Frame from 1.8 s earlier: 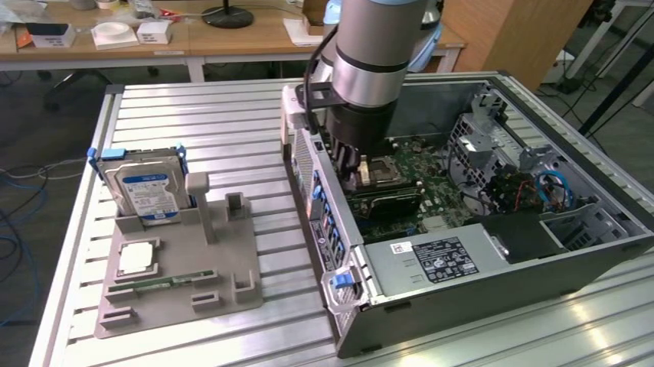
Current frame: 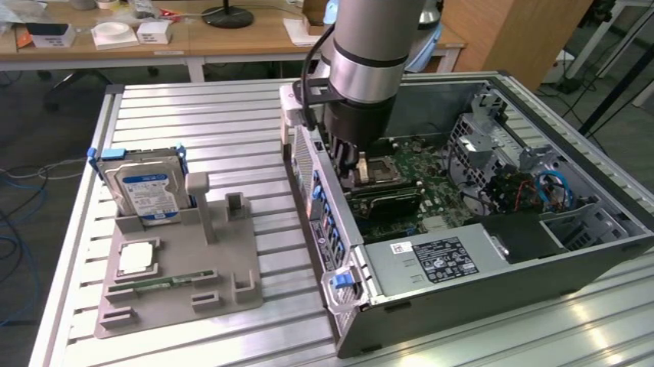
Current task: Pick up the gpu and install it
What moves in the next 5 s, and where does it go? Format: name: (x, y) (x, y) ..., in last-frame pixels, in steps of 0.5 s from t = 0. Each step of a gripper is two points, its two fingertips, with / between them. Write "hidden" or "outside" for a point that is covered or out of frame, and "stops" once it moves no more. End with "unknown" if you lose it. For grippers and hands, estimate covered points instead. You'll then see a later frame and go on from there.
gripper: (339, 190)/(339, 190) (340, 188)/(340, 188) (339, 187)/(339, 188) (339, 187)/(339, 188) (339, 188)/(339, 188) (339, 188)/(339, 188) (339, 188)/(339, 188) (339, 188)/(339, 188) (339, 188)/(339, 188) (339, 184)/(339, 185) (342, 174)/(342, 174)

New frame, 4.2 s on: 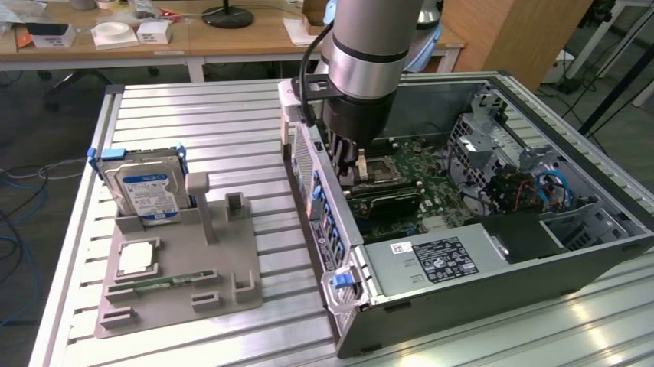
gripper: (339, 188)/(339, 188) (340, 180)/(341, 180) (343, 173)/(343, 173) (343, 173)/(343, 173) (343, 172)/(343, 173) (344, 172)/(344, 173) (349, 172)/(349, 172) (353, 171)/(353, 171) (357, 171)/(357, 171) (361, 170)/(361, 170) (365, 170)/(365, 170)

